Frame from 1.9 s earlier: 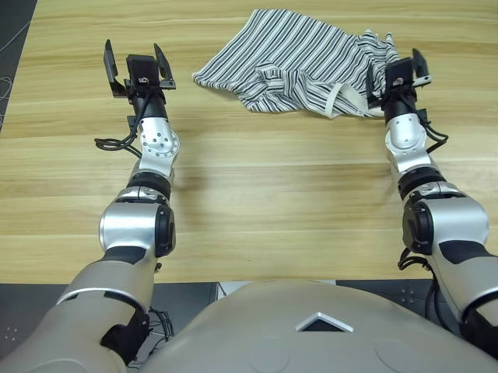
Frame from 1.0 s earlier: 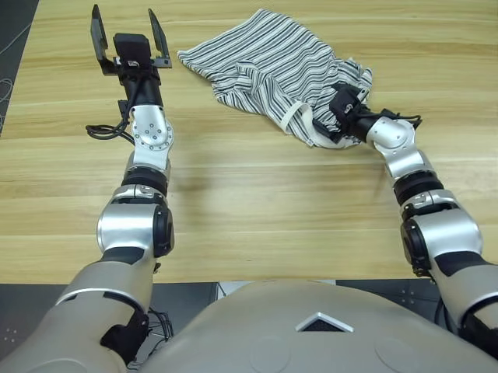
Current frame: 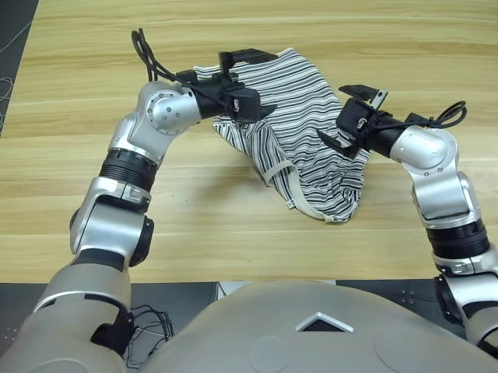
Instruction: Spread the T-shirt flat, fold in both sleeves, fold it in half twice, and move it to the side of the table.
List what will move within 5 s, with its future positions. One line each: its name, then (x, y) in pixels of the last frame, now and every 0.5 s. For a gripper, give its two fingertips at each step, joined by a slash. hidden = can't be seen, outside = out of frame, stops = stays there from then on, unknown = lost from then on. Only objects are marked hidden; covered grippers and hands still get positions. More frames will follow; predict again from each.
black and white striped T-shirt: (294, 129) (291, 132) (284, 143) (289, 145) (288, 146) (287, 145) (286, 143) (286, 143) (289, 147) (293, 154) (298, 160)
left gripper: (278, 57)/(277, 106) (272, 90)/(264, 129) (229, 156)/(219, 190) (243, 191)/(226, 226) (242, 154)/(234, 189) (237, 122)/(235, 158) (229, 107)/(230, 145) (229, 108)/(230, 145) (226, 106)/(227, 143) (221, 102)/(223, 140) (217, 99)/(219, 137)
right gripper: (316, 130)/(338, 89) (312, 162)/(323, 125) (328, 143)/(341, 105) (348, 124)/(361, 86) (339, 126)/(353, 83) (322, 150)/(335, 106) (305, 181)/(312, 145) (300, 171)/(305, 155) (311, 181)/(313, 170) (333, 204)/(331, 190) (355, 228)/(349, 210)

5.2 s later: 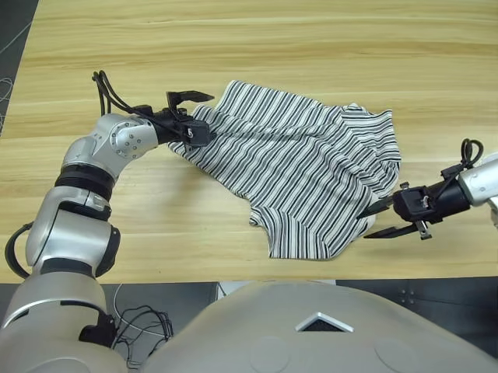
black and white striped T-shirt: (300, 163) (300, 163) (293, 161) (260, 173) (237, 202) (239, 195) (258, 176) (277, 157) (284, 149) stops
left gripper: (215, 97)/(217, 135) (257, 72)/(255, 121) (286, 142)/(279, 176) (217, 164)/(212, 197) (200, 174)/(190, 209) (213, 170)/(201, 208) (215, 162)/(207, 203) (218, 155)/(213, 197) (196, 152)/(203, 187) (177, 161)/(191, 186) (182, 180)/(190, 193)
right gripper: (363, 237)/(356, 218) (359, 157)/(359, 139) (348, 144)/(354, 127) (344, 165)/(347, 148) (331, 211)/(328, 192) (321, 166)/(321, 145) (318, 129)/(323, 110) (315, 92)/(324, 75) (332, 49)/(346, 31) (349, 16)/(365, 0) (343, 13)/(360, 0)

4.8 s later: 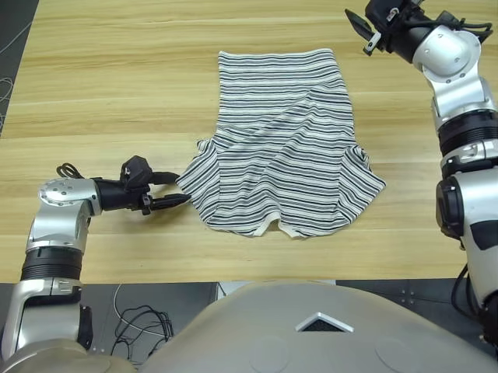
left gripper: (181, 177)/(191, 197) (184, 183)/(188, 189) (195, 176)/(199, 182) (206, 169)/(210, 175) (228, 164)/(231, 172) (245, 172)/(248, 182) (252, 170)/(254, 184) (230, 145)/(234, 161) (218, 135)/(222, 152) (217, 138)/(222, 155) (217, 139)/(222, 157)
right gripper: (345, 9)/(363, 0) (338, 18)/(356, 0) (332, 22)/(348, 1) (326, 26)/(340, 2) (319, 31)/(332, 6) (313, 34)/(326, 10) (317, 35)/(329, 11) (362, 122)/(370, 101) (372, 181)/(378, 162) (367, 183)/(371, 171) (367, 182)/(370, 176)

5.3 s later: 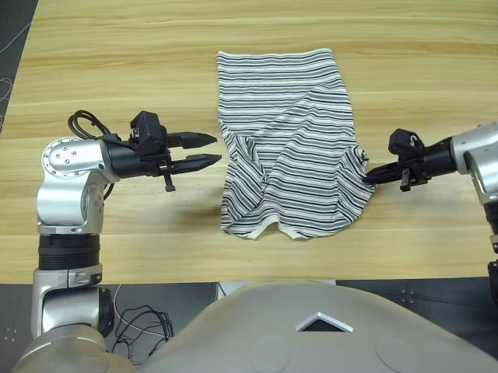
black and white striped T-shirt: (289, 148) (289, 147) (283, 145) (280, 144) stops
left gripper: (217, 140)/(222, 157) (221, 139)/(225, 156) (220, 137)/(225, 154) (222, 135)/(227, 152) (222, 133)/(227, 150) (207, 171)/(206, 192) (214, 188)/(210, 209) (228, 197)/(222, 216) (239, 204)/(232, 222) (240, 207)/(234, 222) (235, 213)/(232, 219)
right gripper: (363, 180)/(366, 174) (358, 168)/(362, 161) (325, 169)/(328, 162) (300, 181)/(301, 168) (286, 185)/(284, 167) (351, 211)/(348, 182) (352, 217)/(347, 186) (331, 217)/(325, 187) (315, 219)/(309, 193) (317, 228)/(315, 217) (322, 226)/(320, 221)

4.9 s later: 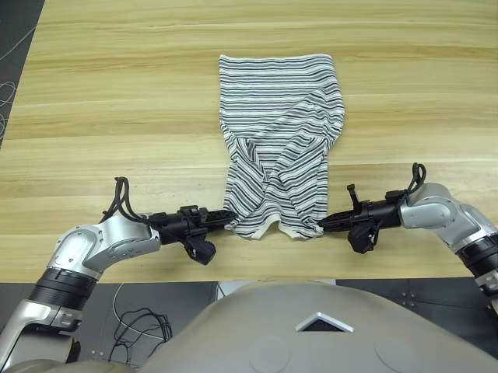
black and white striped T-shirt: (279, 143) (277, 153) (276, 161) (275, 159) (277, 145) (276, 140) (275, 139) (275, 138) (275, 136) (270, 142) (268, 142)
left gripper: (237, 214)/(234, 220) (226, 209)/(223, 216) (217, 202)/(214, 210) (216, 188)/(212, 197) (215, 116)/(214, 127) (220, 96)/(221, 105) (217, 66)/(224, 82) (219, 55)/(228, 78) (236, 116)/(237, 136) (240, 123)/(232, 137) (226, 61)/(219, 75)
right gripper: (319, 228)/(317, 223) (332, 219)/(330, 213) (342, 204)/(341, 196) (341, 162)/(342, 153) (340, 117)/(343, 108) (336, 100)/(340, 93) (327, 88)/(335, 74) (319, 83)/(331, 61) (316, 123)/(322, 101) (283, 158)/(289, 139) (283, 136)/(294, 116)

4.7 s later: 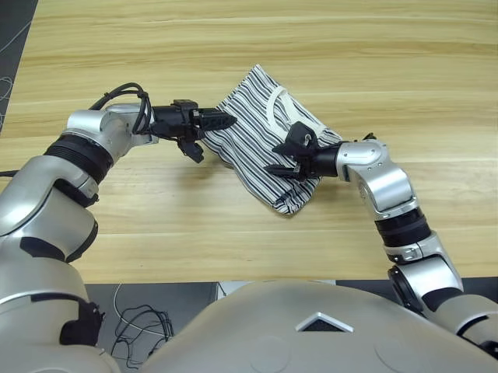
black and white striped T-shirt: (268, 142) (268, 142) (272, 138) (269, 146) (267, 152) (267, 152) (267, 152) (266, 153) (265, 154) (264, 155) (264, 164)
left gripper: (237, 120)/(227, 131) (218, 23)/(213, 37) (231, 117)/(226, 134) (236, 101)/(230, 115) (223, 71)/(219, 87) (207, 113)/(206, 140) (223, 169)/(219, 197) (227, 179)/(222, 201) (228, 189)/(224, 203) (230, 199)/(226, 204) (230, 202)/(227, 209)
right gripper: (264, 168)/(272, 150) (296, 114)/(308, 93) (331, 157)/(338, 136) (319, 178)/(324, 156) (319, 190)/(321, 167) (336, 193)/(330, 162) (322, 197)/(310, 166) (311, 197)/(301, 172) (307, 198)/(300, 183) (303, 199)/(300, 194) (317, 199)/(315, 192)

